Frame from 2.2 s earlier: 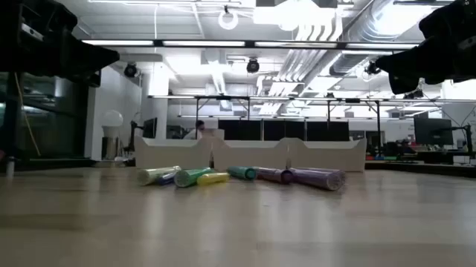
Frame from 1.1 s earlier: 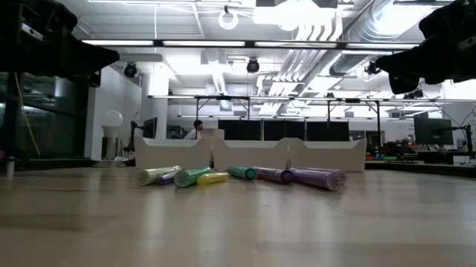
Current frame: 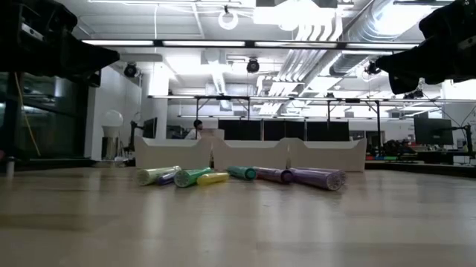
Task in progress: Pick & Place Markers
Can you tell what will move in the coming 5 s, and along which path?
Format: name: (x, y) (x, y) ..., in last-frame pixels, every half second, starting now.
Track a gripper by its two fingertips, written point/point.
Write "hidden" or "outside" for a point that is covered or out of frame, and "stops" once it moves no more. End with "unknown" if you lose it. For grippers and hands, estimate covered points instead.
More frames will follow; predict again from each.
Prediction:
robot's right gripper: (377, 62)/(377, 62) (377, 62)/(377, 62) (377, 62)/(377, 62) (377, 62)/(377, 62) (377, 62)/(377, 62) (377, 62)/(377, 62) (372, 74)/(372, 74) (344, 57)/(344, 57) (307, 92)/(307, 92) (297, 130)/(299, 131) (298, 146)/(319, 153)

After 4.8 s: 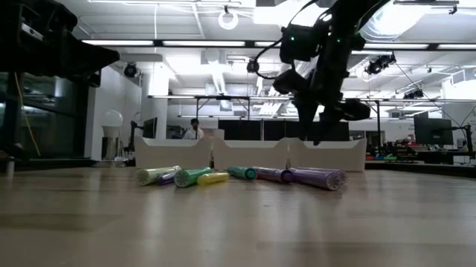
dark blue capped pen: hidden hidden hidden hidden hidden hidden hidden (325, 174) (327, 174) (326, 161) (316, 132)
robot's right gripper: (300, 141)/(312, 146) (298, 154)/(321, 160) (300, 154)/(322, 158) (304, 172)/(327, 173) (304, 180)/(328, 180) (304, 181)/(323, 181) (310, 181)/(316, 181) (313, 181)/(315, 181) (313, 178)/(314, 178) (312, 164)/(313, 164) (307, 134)/(308, 134)

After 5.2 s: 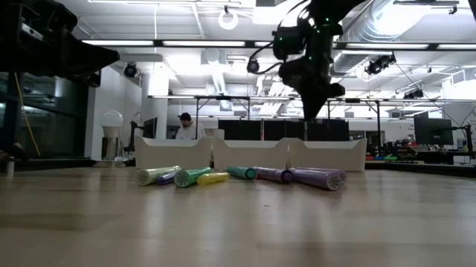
dark blue capped pen: (311, 119) (318, 130) hidden hidden hidden hidden hidden hidden hidden hidden hidden
robot's right gripper: (307, 120)/(308, 120) (320, 131)/(320, 131) (318, 151)/(318, 151) (315, 161)/(314, 160) (312, 161)/(312, 160) (312, 149)/(319, 148) (314, 127)/(324, 129) (312, 123)/(325, 127) (327, 155)/(338, 158) (323, 168)/(338, 171) (316, 169)/(332, 170)

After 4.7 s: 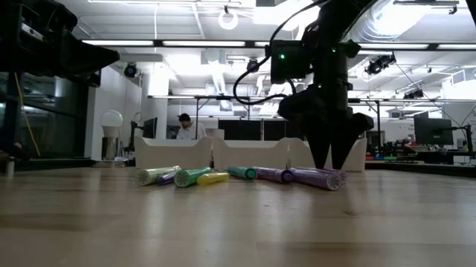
light blue highlighter: hidden hidden hidden hidden hidden (337, 176) (331, 173) (320, 162) (294, 149) (267, 136) (249, 135)
robot's right gripper: (319, 169)/(335, 171) (317, 171)/(334, 172) (320, 180)/(338, 181) (327, 182)/(344, 182) (338, 182)/(343, 182) (337, 182)/(339, 182) (334, 178)/(335, 178) (324, 161)/(325, 161) (285, 126)/(286, 126) (257, 124)/(258, 124) (250, 138)/(250, 137)

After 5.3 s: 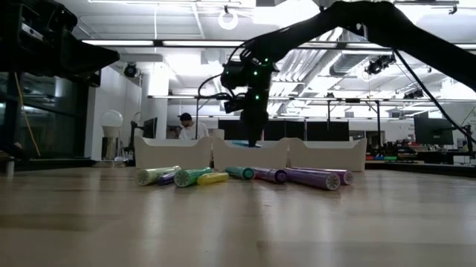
robot's right gripper: (249, 148)/(250, 148) (252, 154)/(252, 153) (256, 155)/(255, 153) (259, 144)/(260, 143) (260, 136)/(268, 137) (269, 130)/(280, 130) (271, 126)/(283, 126) (286, 135)/(300, 136) (318, 155)/(335, 157) (326, 165)/(345, 165) (332, 177)/(350, 175)

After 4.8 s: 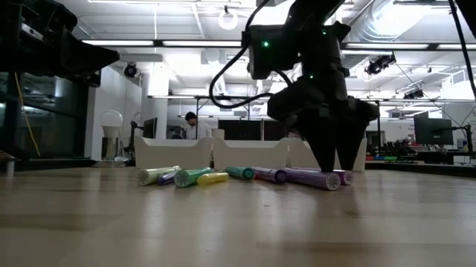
magenta marker: (324, 175) (329, 175) (338, 175) (340, 175) (340, 175) (338, 175) (331, 168) (311, 151) (281, 119) (251, 87) (228, 56)
robot's left gripper: (116, 59)/(116, 59) (116, 59)/(116, 59) (116, 59)/(116, 59) (116, 59)/(116, 59) (116, 59)/(116, 59) (116, 59)/(116, 59) (116, 59)/(116, 59) (116, 59)/(116, 59) (116, 59)/(116, 59) (126, 52)/(126, 52) (131, 51)/(130, 48)
robot's right gripper: (330, 173)/(348, 171) (340, 180)/(356, 176) (333, 188)/(349, 185) (324, 186)/(340, 184) (324, 186)/(336, 184) (328, 186)/(332, 185) (328, 186)/(332, 185) (309, 163)/(312, 163) (264, 110)/(266, 112) (235, 73)/(237, 76) (219, 49)/(221, 53)

